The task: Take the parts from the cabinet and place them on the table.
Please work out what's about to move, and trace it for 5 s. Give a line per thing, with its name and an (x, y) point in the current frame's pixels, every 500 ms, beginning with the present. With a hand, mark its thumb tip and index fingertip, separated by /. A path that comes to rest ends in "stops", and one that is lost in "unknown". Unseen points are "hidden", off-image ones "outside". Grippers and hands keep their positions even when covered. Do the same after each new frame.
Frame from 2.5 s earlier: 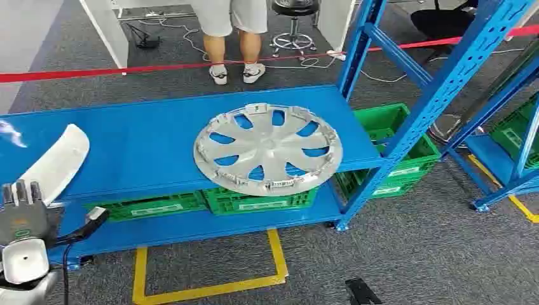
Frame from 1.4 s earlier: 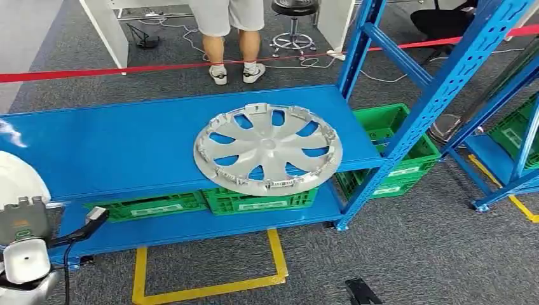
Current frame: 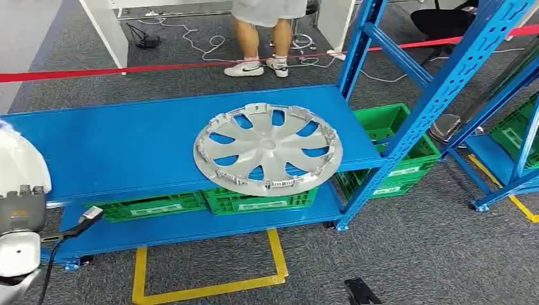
white curved plastic part: (17, 164) (5, 140) (0, 126) (0, 129) (12, 136) (14, 140) (12, 143) (10, 147) (11, 147) (2, 161) hidden
left robot hand: (36, 195)/(39, 187) (21, 172)/(23, 164) (3, 158)/(5, 152) (5, 165)/(9, 159) (28, 177)/(32, 171) (31, 180)/(35, 173) (29, 182)/(33, 176) (25, 185)/(29, 178) (28, 185)/(33, 179) (6, 195)/(8, 189) outside

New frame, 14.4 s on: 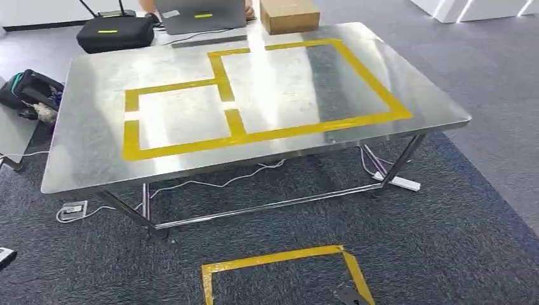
white curved plastic part: hidden hidden hidden (37, 157) (68, 149) (100, 142) (129, 136) (149, 135) (149, 135) (145, 139) (140, 144)
left robot hand: outside outside outside (35, 202)/(40, 197) (60, 195)/(66, 190) (86, 188)/(92, 183) (110, 182)/(117, 177) (129, 179)/(136, 174) (130, 179)/(137, 174) (127, 182)/(134, 177) (123, 187)/(130, 182)

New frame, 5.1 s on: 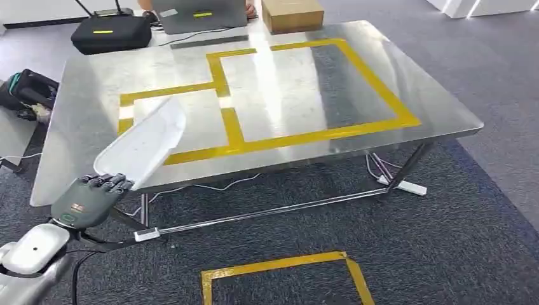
white curved plastic part: (141, 144) (131, 146) (129, 146) (130, 144) (148, 162) (148, 164) (139, 166) (127, 158) (143, 141) (154, 122) (165, 103)
left robot hand: (124, 187)/(131, 182) (115, 188)/(121, 183) (116, 186)/(123, 181) (120, 184)/(126, 178) (136, 189)/(136, 168) (146, 198)/(134, 158) (148, 200)/(128, 155) (145, 201)/(125, 157) (140, 201)/(120, 158) (134, 203)/(112, 161) (130, 203)/(107, 162)

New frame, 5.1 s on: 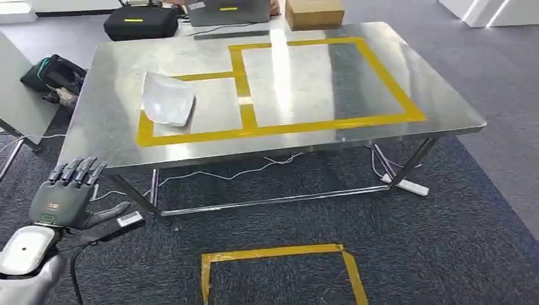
white curved plastic part: (168, 99) (165, 79) (176, 62) (173, 55) (177, 52) (186, 51) (197, 51) (258, 50) (333, 49) (411, 54) (501, 78)
left robot hand: (130, 203)/(106, 163) (128, 203)/(105, 162) (129, 202)/(104, 161) (125, 202)/(99, 162) (123, 203)/(97, 164) (109, 206)/(80, 168) (93, 208)/(60, 172) outside outside outside outside

